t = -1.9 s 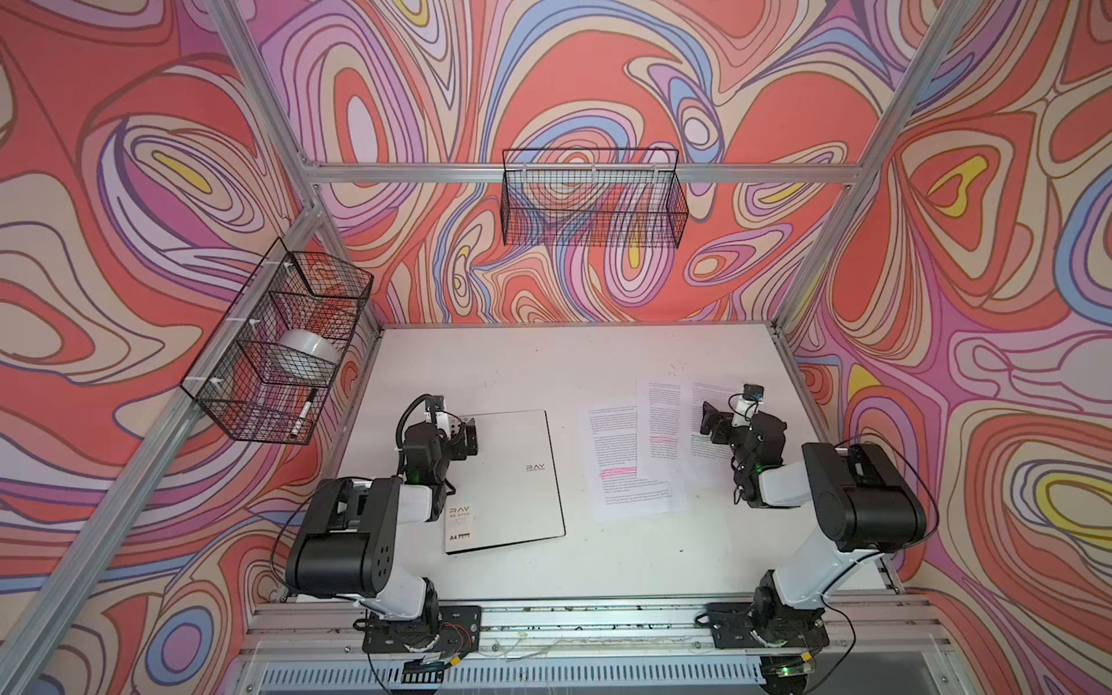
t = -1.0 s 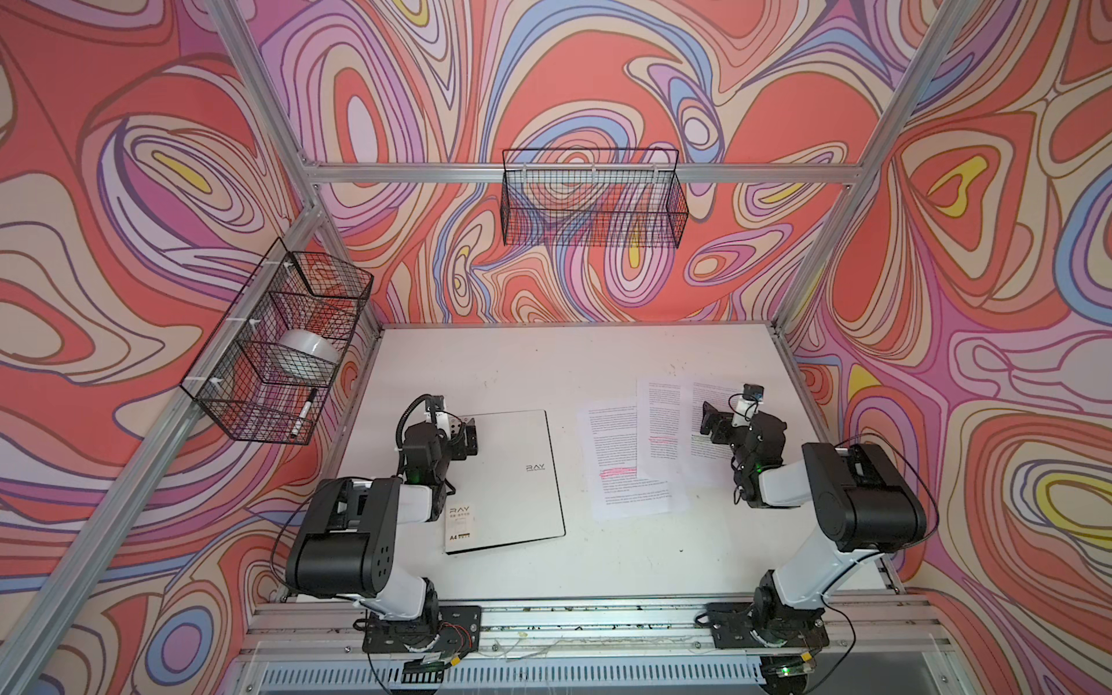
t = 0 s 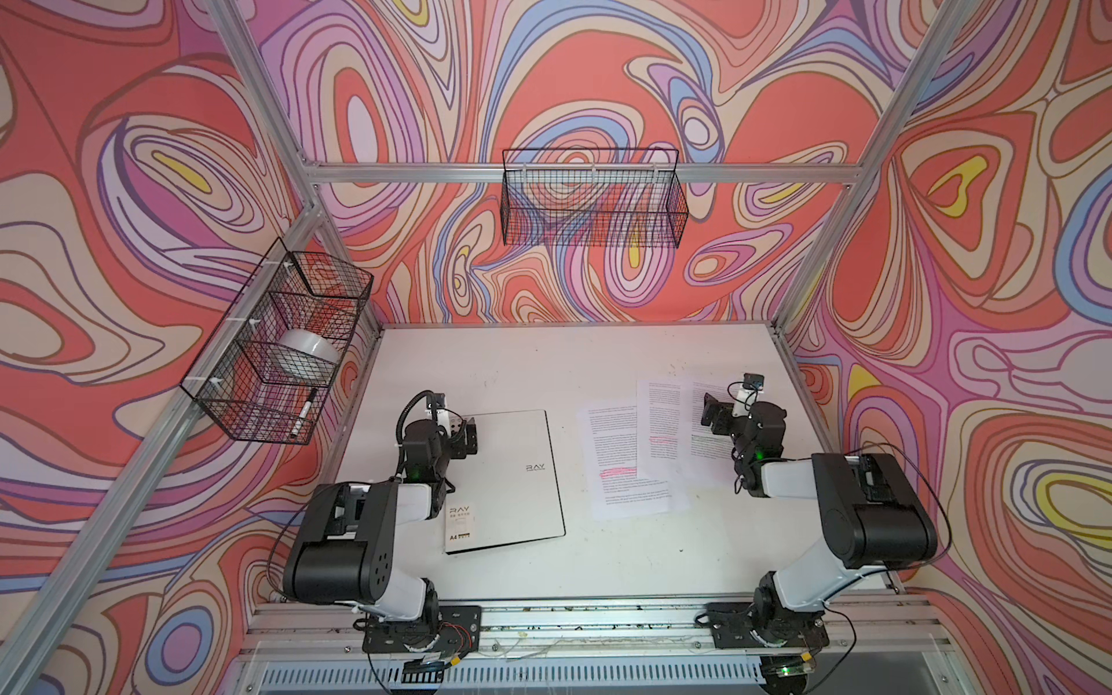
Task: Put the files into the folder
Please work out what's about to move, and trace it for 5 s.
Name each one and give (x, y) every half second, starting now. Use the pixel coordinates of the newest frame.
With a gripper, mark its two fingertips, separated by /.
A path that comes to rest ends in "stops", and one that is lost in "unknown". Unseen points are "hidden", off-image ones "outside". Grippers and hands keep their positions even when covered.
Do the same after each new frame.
white folder with black interior: (502, 480) (502, 480) (502, 480) (502, 480) (505, 476) (520, 460) (524, 457) (526, 457) (527, 452) (529, 443) (530, 433)
robot's left gripper: (431, 420)/(473, 421) (446, 380)/(492, 386) (432, 461)/(479, 457) (430, 491)/(477, 483) (447, 502)/(491, 491) (470, 468)/(509, 452) (462, 431)/(504, 433) (479, 450)/(503, 489) (491, 480)/(501, 526) (489, 460)/(505, 502) (482, 459)/(501, 498)
robot's right gripper: (705, 396)/(744, 399) (685, 354)/(726, 361) (635, 418)/(674, 423) (560, 491)/(599, 485) (543, 526)/(582, 521) (535, 529)/(574, 526) (547, 484)/(585, 485) (578, 438)/(611, 447) stops

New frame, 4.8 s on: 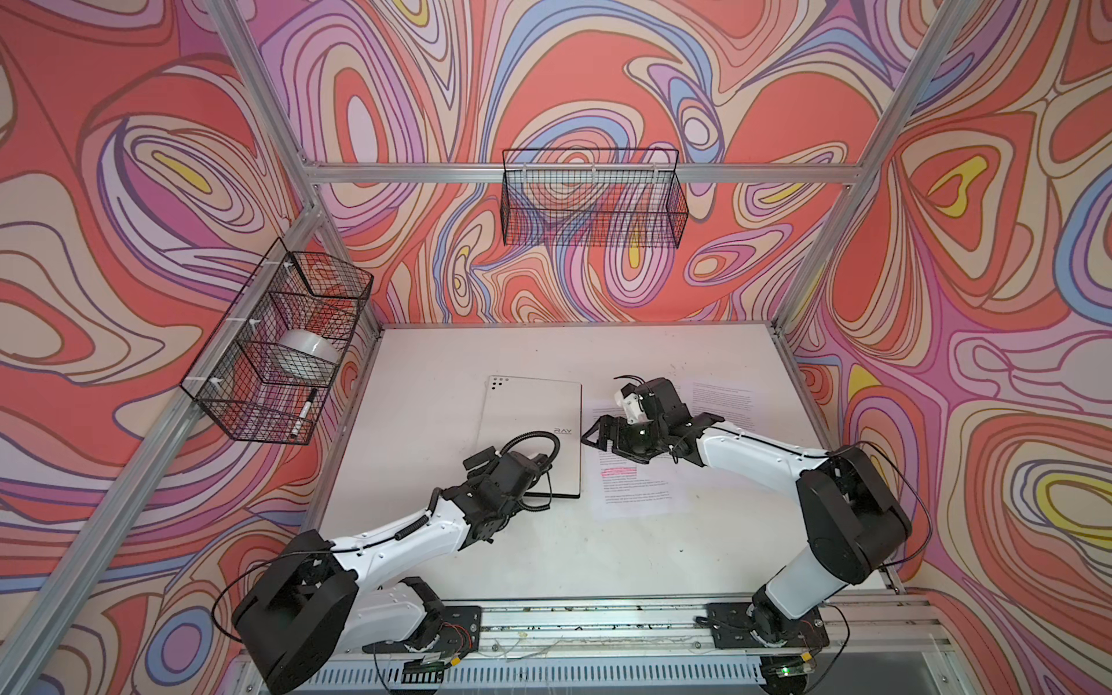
white folder with black interior: (530, 434) (531, 430) (531, 426) (532, 422) (532, 422) (532, 422) (530, 422) (526, 418) (519, 413) (508, 410) (499, 408)
robot's left gripper: (485, 453)/(505, 492) (489, 454)/(506, 492) (489, 446)/(507, 479) (485, 441)/(505, 472) (484, 441)/(504, 472) (483, 441)/(504, 471) (483, 442)/(505, 472) (481, 437)/(506, 470) (454, 400)/(495, 425) (454, 364)/(499, 372) (471, 363)/(514, 362)
robot's right gripper: (582, 439)/(612, 450) (579, 440)/(608, 450) (575, 437)/(603, 447) (569, 441)/(596, 452) (565, 444)/(588, 455) (560, 441)/(581, 453) (556, 437)/(575, 449) (550, 424)/(567, 438) (545, 413)/(560, 428) (519, 409)/(536, 421) (506, 385)/(523, 393)

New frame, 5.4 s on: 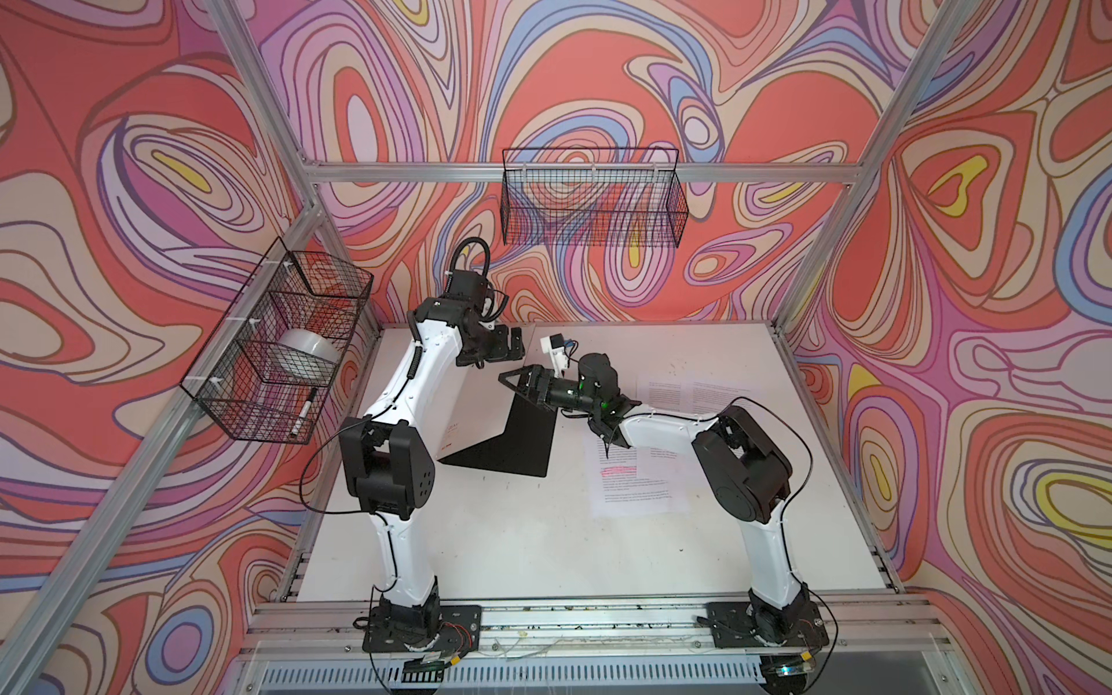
white folder with black interior: (495, 407) (492, 407) (486, 406) (480, 404) (475, 403) (469, 403) (473, 405) (492, 415) (506, 427) stops
printed sheet with bright pink highlight: (627, 459) (627, 459) (627, 459) (627, 459) (627, 459) (627, 459) (627, 459) (627, 459) (641, 464) (646, 466) (649, 468)
robot's left gripper: (482, 358)/(522, 353) (483, 358)/(524, 353) (479, 354)/(505, 352) (481, 352)/(499, 352) (477, 350)/(485, 351) (465, 344)/(467, 345) (456, 342)/(457, 342) (462, 350)/(464, 350) (460, 364)/(462, 364) (450, 382)/(463, 381) (451, 404)/(461, 404)
robot's right gripper: (499, 377)/(512, 387) (495, 368)/(504, 378) (490, 366)/(499, 377) (486, 369)/(494, 380) (483, 365)/(487, 376) (485, 379)/(491, 390) (495, 393)/(513, 401) (524, 417)/(553, 419) (541, 438)/(570, 438) (543, 443)/(570, 442) (531, 448)/(555, 446)

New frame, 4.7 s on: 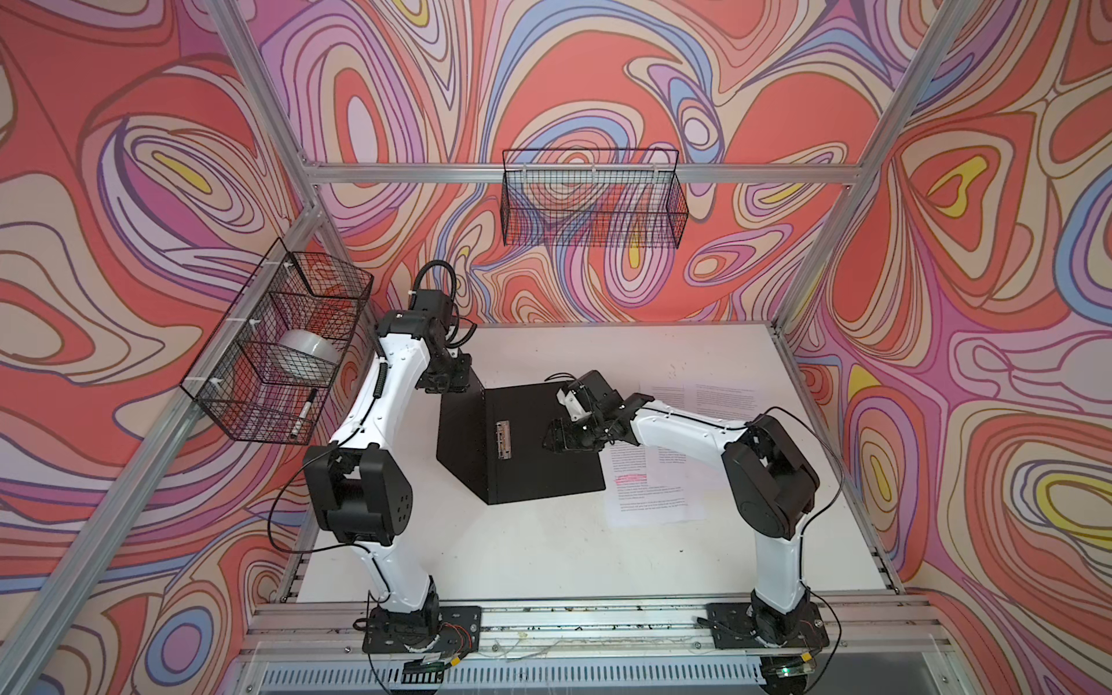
white folder with black interior: (504, 433) (507, 438) (502, 441) (503, 442) (504, 447) (504, 457) stops
robot's left gripper: (449, 390)/(465, 389) (455, 406)/(460, 406) (457, 406)/(459, 406) (459, 406)/(460, 406) (462, 412)/(463, 412) (458, 424)/(460, 424) stops
robot's right gripper: (542, 445)/(567, 445) (521, 452)/(543, 449) (520, 467)/(539, 463) (509, 463)/(522, 460) (502, 470)/(513, 468) (499, 473)/(509, 472) (498, 485)/(507, 483) stops

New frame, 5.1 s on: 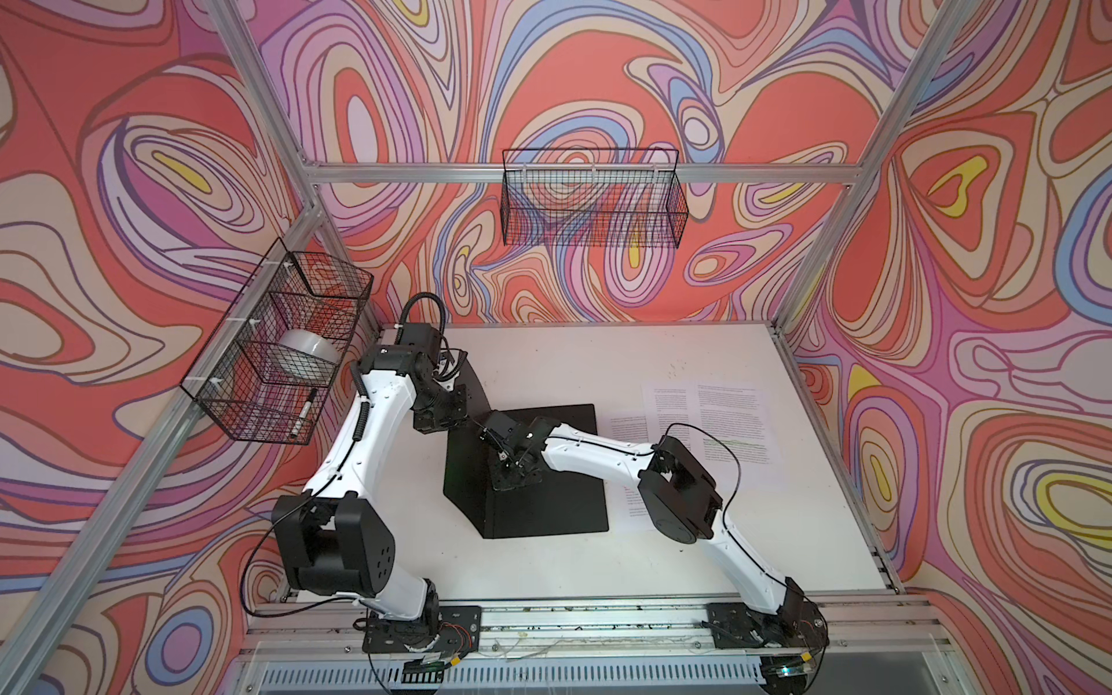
robot's right gripper: (503, 487)/(504, 486) (505, 485)/(506, 485) (511, 483)/(512, 482) (516, 479)/(517, 479) (515, 475)/(516, 475) (513, 472)/(514, 472) (509, 460)/(510, 460) (506, 447)/(511, 445) (517, 448)/(524, 446) (517, 437)/(524, 436) (512, 471)/(517, 470)

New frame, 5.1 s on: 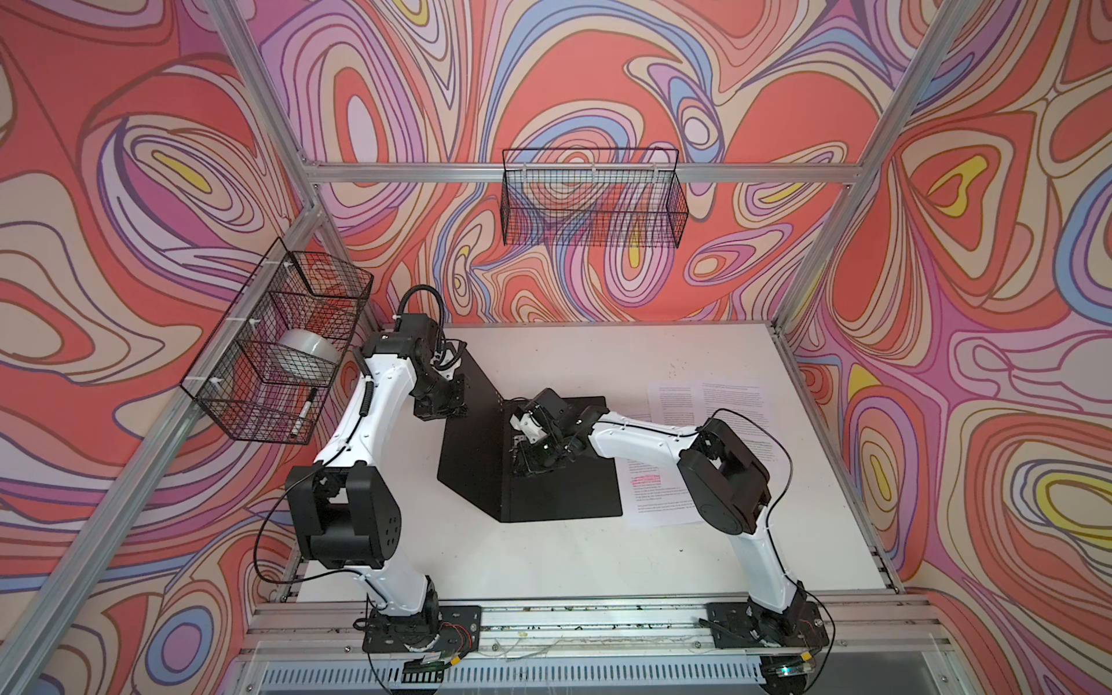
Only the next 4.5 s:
robot's left gripper: (466, 415)/(467, 414) (468, 415)/(470, 414) (468, 415)/(470, 414) (468, 414)/(469, 414) (437, 416)/(467, 411) (416, 390)/(462, 392) (484, 417)/(519, 426) (504, 408)/(537, 416) (509, 403)/(542, 409) (510, 402)/(542, 407)
robot's right gripper: (511, 474)/(517, 473) (503, 458)/(508, 457) (504, 427)/(509, 426) (514, 415)/(519, 415) (519, 414)/(526, 414) (551, 375)/(566, 373) (659, 409)/(683, 411) (694, 440)/(722, 445) (694, 442)/(720, 450) (691, 446)/(710, 451)

